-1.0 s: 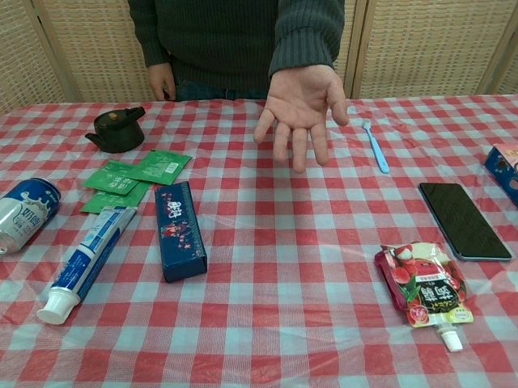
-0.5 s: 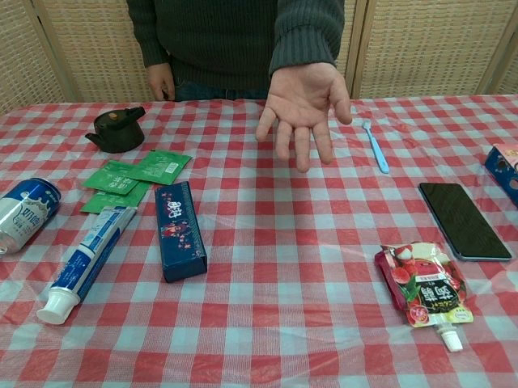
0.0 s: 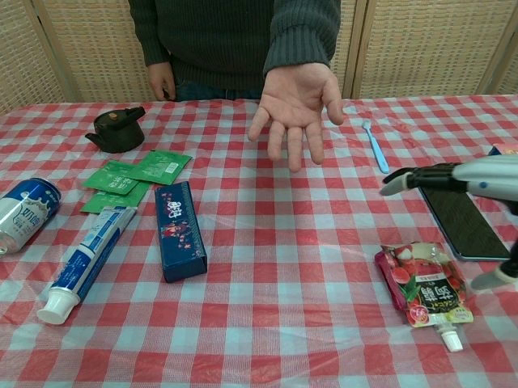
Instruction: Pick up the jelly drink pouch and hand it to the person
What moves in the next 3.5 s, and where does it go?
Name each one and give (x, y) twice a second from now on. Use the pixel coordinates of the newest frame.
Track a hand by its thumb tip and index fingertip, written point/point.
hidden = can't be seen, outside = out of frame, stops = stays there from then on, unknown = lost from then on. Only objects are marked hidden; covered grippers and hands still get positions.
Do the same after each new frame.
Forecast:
red fruit jelly drink pouch: (424, 287) (423, 285) (430, 256) (414, 169) (352, 97) (294, 97) (286, 120) (295, 126)
five-fingered robot hand: (474, 285)/(382, 192) (434, 307)/(363, 256) (419, 280)/(392, 247) (391, 193)/(385, 157) (322, 117)/(319, 77) (288, 86)/(252, 47) (330, 27)/(303, 0) outside
human hand on the right: (338, 122)/(318, 162) (331, 123)/(313, 162) (333, 124)/(315, 162) (341, 124)/(325, 162) (353, 123)/(332, 159) (350, 121)/(328, 148) (338, 126)/(322, 147) (346, 130)/(331, 150)

